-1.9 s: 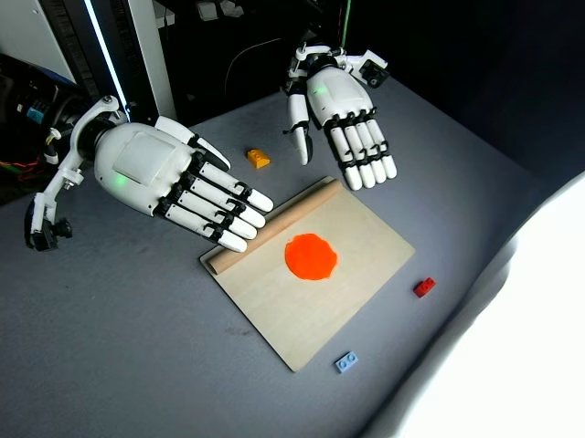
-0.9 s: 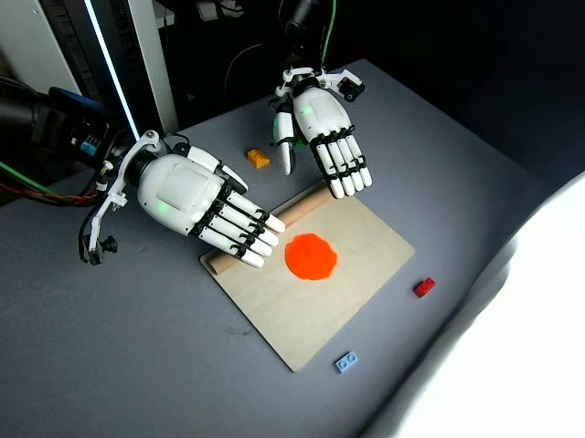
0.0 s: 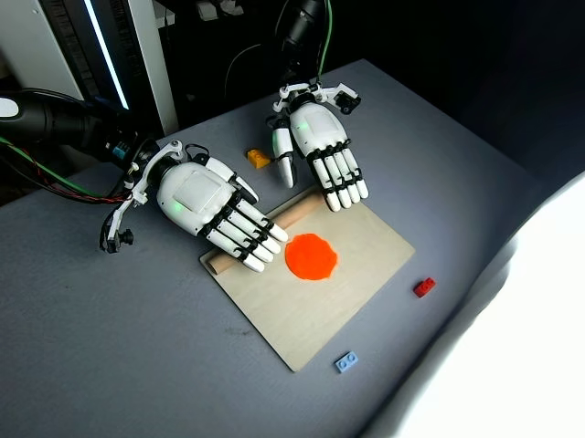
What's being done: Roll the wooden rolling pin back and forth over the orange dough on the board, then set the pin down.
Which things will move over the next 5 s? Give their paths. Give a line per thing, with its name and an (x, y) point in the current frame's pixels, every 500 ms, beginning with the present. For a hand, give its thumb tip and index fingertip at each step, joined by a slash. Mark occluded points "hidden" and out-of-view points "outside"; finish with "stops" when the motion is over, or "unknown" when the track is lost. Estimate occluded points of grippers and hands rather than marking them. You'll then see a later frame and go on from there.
wooden rolling pin: (274, 226) (274, 225) (271, 224) (275, 226) (280, 229) (286, 235) (290, 240) (294, 246) (300, 252) (305, 258) (313, 267)
left robot hand: (257, 201)/(286, 238) (260, 203)/(289, 241) (261, 203)/(291, 239) (264, 209)/(296, 242) (269, 214)/(301, 247) (274, 221)/(307, 255) (279, 228)/(313, 265) (286, 238)/(319, 277) (290, 246)/(324, 286) (294, 253)/(328, 294) (301, 263)/(335, 306)
right robot hand: (291, 187)/(335, 210) (285, 191)/(330, 215) (286, 194)/(329, 219) (290, 200)/(335, 224) (295, 206)/(341, 230) (300, 212)/(348, 236) (304, 219)/(354, 241) (308, 225)/(358, 247) (311, 232)/(363, 255) (314, 239)/(367, 264) (318, 248)/(374, 272)

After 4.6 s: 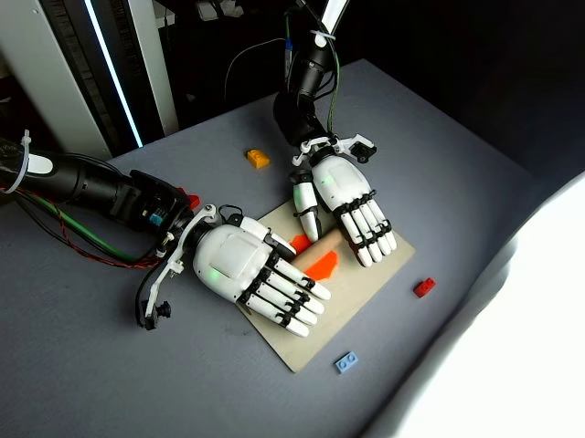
wooden rolling pin: (306, 259) (314, 268) (322, 276) (328, 283) (330, 284) (332, 287) (332, 288) (331, 287) (331, 285) (327, 282) (321, 277)
left robot hand: (295, 255)/(329, 296) (302, 265)/(337, 308) (306, 272)/(342, 318) (310, 279)/(347, 326) (311, 280)/(349, 328) (312, 280)/(350, 327) (310, 278)/(348, 325) (308, 275)/(346, 322) (306, 272)/(343, 319) (304, 269)/(337, 313) (300, 264)/(331, 308)
right robot hand: (314, 241)/(367, 266) (319, 250)/(376, 274) (324, 257)/(382, 280) (328, 264)/(388, 286) (331, 267)/(392, 290) (334, 271)/(395, 295) (334, 271)/(394, 295) (332, 268)/(390, 292) (330, 264)/(384, 289) (325, 255)/(377, 282) (319, 245)/(369, 274)

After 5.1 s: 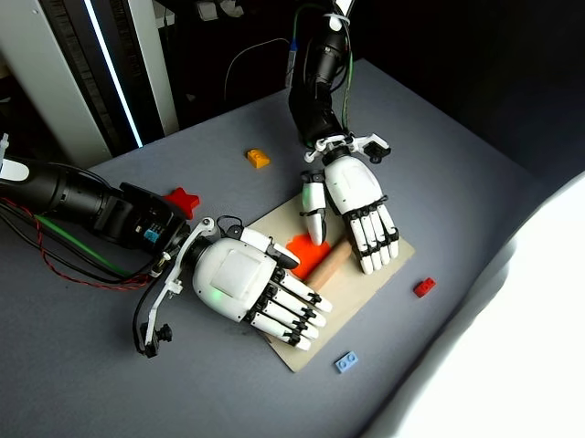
wooden rolling pin: (321, 276) (316, 271) (310, 266) (303, 260) (294, 254) (287, 249) (283, 245) (279, 241) (278, 240) stops
left robot hand: (299, 264)/(331, 308) (293, 262)/(324, 306) (286, 256)/(317, 298) (280, 249)/(312, 290) (272, 244)/(304, 284) (264, 240)/(295, 279) (259, 237)/(290, 275) (256, 234)/(286, 272) (255, 232)/(285, 270) stops
right robot hand: (318, 245)/(368, 273) (311, 234)/(360, 263) (310, 224)/(358, 251) (302, 219)/(351, 245) (293, 214)/(341, 242) (285, 209)/(332, 240) (280, 205)/(325, 235) stops

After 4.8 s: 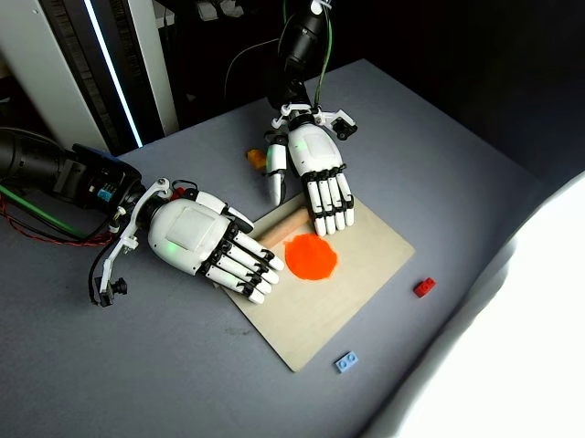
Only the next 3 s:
left robot hand: (253, 229)/(283, 266) (256, 228)/(286, 266) (257, 228)/(287, 266) (263, 225)/(300, 265) (269, 205)/(310, 245) (263, 184)/(302, 230) (258, 166)/(295, 217)
right robot hand: (277, 205)/(322, 235) (277, 205)/(322, 235) (278, 207)/(323, 238) (285, 207)/(337, 240) (305, 198)/(367, 234) (293, 176)/(345, 223) (282, 158)/(327, 214)

